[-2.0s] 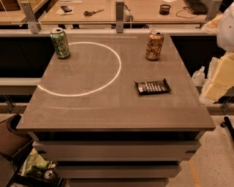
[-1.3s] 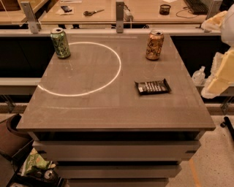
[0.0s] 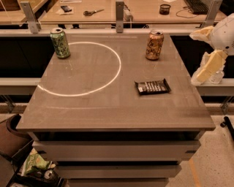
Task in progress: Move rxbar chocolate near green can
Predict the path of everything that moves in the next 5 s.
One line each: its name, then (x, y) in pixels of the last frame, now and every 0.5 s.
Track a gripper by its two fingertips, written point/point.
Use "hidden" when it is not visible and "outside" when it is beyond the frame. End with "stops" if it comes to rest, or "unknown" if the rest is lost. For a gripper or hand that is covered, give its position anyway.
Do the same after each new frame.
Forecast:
black chocolate rxbar: (153, 87) (153, 87) (153, 87) (153, 87) (153, 87) (153, 87) (153, 87) (153, 87) (153, 87) (153, 88) (155, 91)
robot gripper with yellow fingers: (190, 35)/(193, 83) (179, 41)/(182, 84) (169, 46)/(173, 87) (164, 51)/(168, 92) (160, 57)/(166, 98) (158, 60)/(165, 101) (155, 63)/(163, 103) (151, 68)/(161, 106) (149, 74)/(159, 105) (148, 78)/(156, 102) (149, 85)/(152, 98)

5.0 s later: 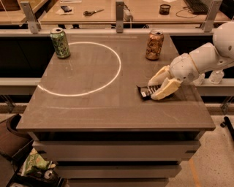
black chocolate rxbar: (155, 91) (155, 86) (153, 76) (149, 64) (144, 51) (133, 44) (121, 36) (112, 34) (102, 32) (95, 32) (91, 34)
robot gripper with yellow fingers: (149, 85)/(152, 98) (148, 80)/(152, 92) (146, 70)/(148, 82) (142, 58)/(144, 69) (138, 46)/(139, 56) (127, 39)/(127, 48) (115, 33)/(115, 41) (106, 31)/(106, 39) (96, 30)/(97, 37) (88, 30)/(89, 36) (85, 32)/(86, 38)

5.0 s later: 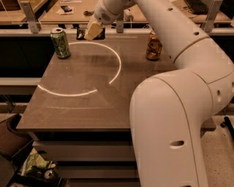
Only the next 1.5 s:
black chocolate rxbar: (91, 34) (89, 35) (88, 36) (90, 41)

